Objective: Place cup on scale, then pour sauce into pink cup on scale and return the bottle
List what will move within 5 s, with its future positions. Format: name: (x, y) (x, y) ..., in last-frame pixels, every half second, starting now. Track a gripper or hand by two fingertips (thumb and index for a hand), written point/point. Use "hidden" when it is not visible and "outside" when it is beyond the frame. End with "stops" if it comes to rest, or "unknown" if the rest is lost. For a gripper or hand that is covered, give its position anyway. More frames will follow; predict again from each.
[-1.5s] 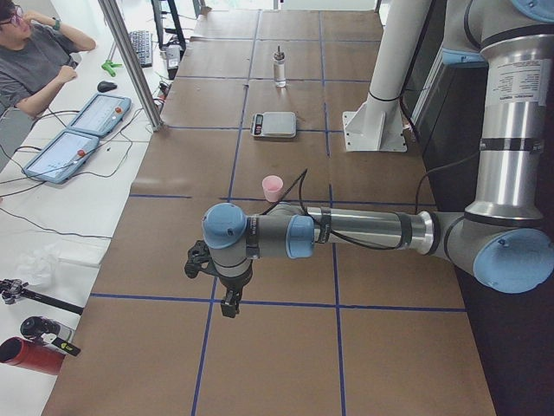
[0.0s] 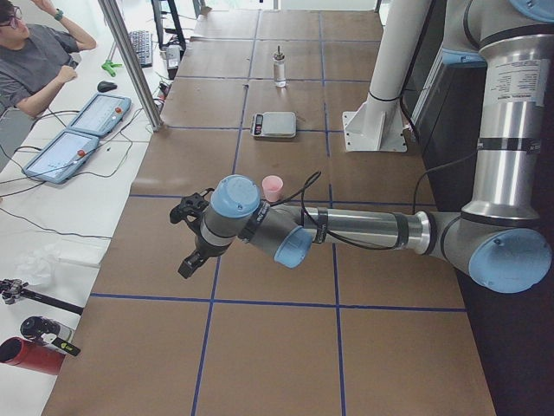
pink cup: (272, 188) hidden hidden hidden (272, 188) (272, 188) (272, 188) (271, 188) (269, 186) (263, 153) (258, 118)
human hand (with wristwatch) on the left: (36, 5)/(30, 0) (34, 6)/(29, 1) (32, 6)/(27, 1) (29, 10)/(24, 5) (25, 18)/(20, 13) (23, 21)/(18, 16) stops
robot's left gripper: (185, 265)/(210, 245) (176, 243)/(201, 222) (202, 218)/(220, 195) (231, 204)/(241, 181) (248, 203)/(251, 189) (250, 196)/(252, 184) (260, 192)/(262, 182) (268, 195)/(270, 185) (268, 190)/(268, 189) (259, 168)/(259, 168) (252, 126)/(252, 126)

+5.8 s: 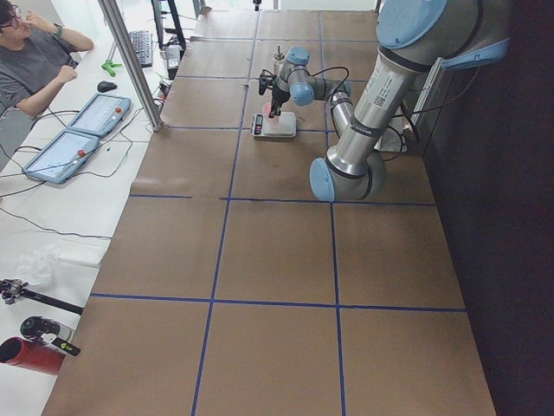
robot's left gripper: (272, 117)/(272, 116) (273, 117)/(273, 112) (269, 119)/(272, 104) (235, 140)/(245, 126) (186, 209)/(207, 195) (201, 293)/(222, 269) (228, 306)/(243, 277) (236, 300)/(249, 270) stops
robot's right gripper: (259, 9)/(257, 2) (259, 9)/(257, 2) (258, 8)/(257, 2) (260, 15)/(260, 10) (269, 23)/(270, 18) (284, 34)/(284, 28) (296, 49)/(295, 41) (293, 63)/(292, 55) (290, 70)/(288, 61) (288, 74)/(287, 65) (286, 76)/(284, 67)

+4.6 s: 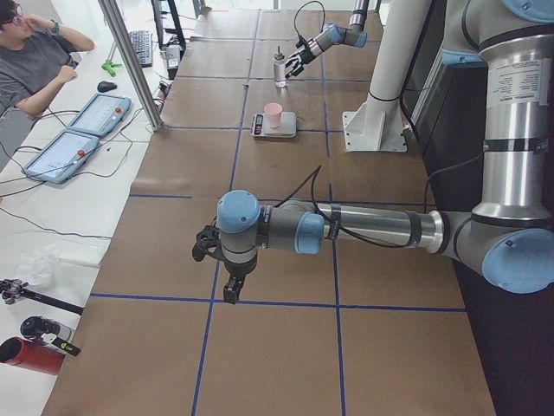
clear glass sauce bottle: (280, 69) (280, 69) (280, 69) (280, 69) (280, 69) (280, 69) (279, 68) (278, 65) (274, 61) (270, 62) (266, 64)
robot's right gripper: (288, 75)/(286, 65) (285, 76)/(284, 66) (283, 74)/(282, 64) (281, 73)/(280, 63) (280, 72)/(279, 62) (280, 72)/(279, 62) (278, 70)/(277, 63) (276, 68)/(275, 60) (274, 64)/(272, 56) (270, 64)/(268, 55) (266, 69)/(263, 57)

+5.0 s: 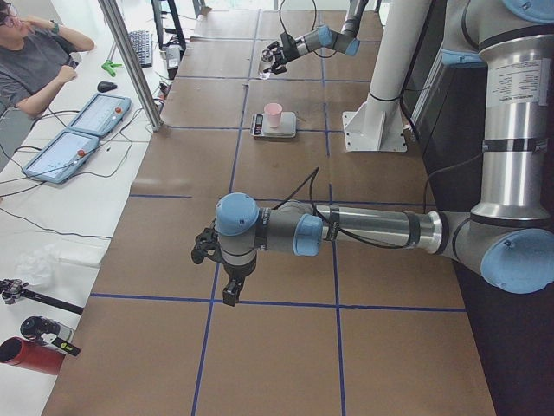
clear glass sauce bottle: (266, 64) (262, 72) stops
human hand (with wristwatch) on the left: (22, 26)/(16, 21) (22, 26)/(16, 21) (22, 25)/(16, 20) (25, 22)/(19, 17) (33, 14)/(28, 10) (42, 6)/(37, 2) (42, 3)/(37, 0) (39, 4)/(34, 1) (31, 17)/(25, 12) (23, 27)/(17, 22) (24, 29)/(18, 22)
robot's right gripper: (266, 68)/(263, 57) (261, 78)/(258, 65) (261, 86)/(259, 72) (263, 86)/(260, 72) (261, 84)/(259, 72) (260, 81)/(259, 70) stops

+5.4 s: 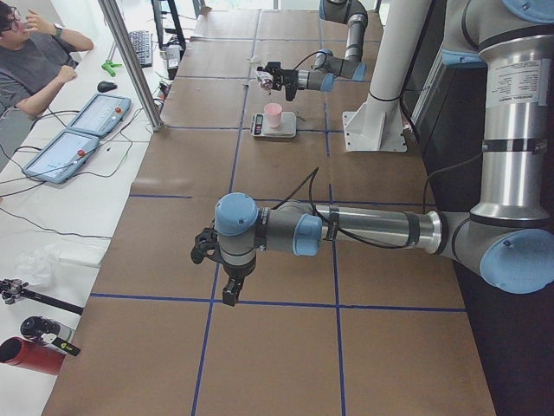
clear glass sauce bottle: (263, 75) (265, 77) (267, 78) (268, 79) (269, 76) (270, 73) (272, 68) stops
robot's right gripper: (260, 78)/(259, 68) (262, 80)/(260, 68) (265, 87)/(263, 73) (267, 86)/(264, 73) (270, 81)/(267, 70) (269, 77)/(267, 67) (271, 70)/(271, 63) (273, 67)/(274, 59) stops

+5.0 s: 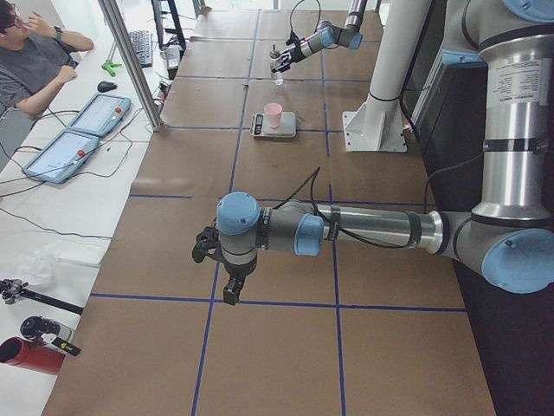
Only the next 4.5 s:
human hand (with wristwatch) on the left: (25, 27)/(21, 22) (32, 24)/(31, 16) (38, 21)/(41, 10) (37, 18)/(39, 9) (36, 15)/(37, 8) (40, 16)/(41, 7) (44, 18)/(46, 6) stops
robot's right gripper: (274, 70)/(275, 62) (274, 70)/(275, 62) (274, 70)/(275, 62) (274, 70)/(275, 62) (274, 70)/(276, 61) (275, 71)/(277, 60) (276, 71)/(278, 60) (281, 74)/(282, 63) (288, 77)/(288, 66) (297, 71)/(295, 60)

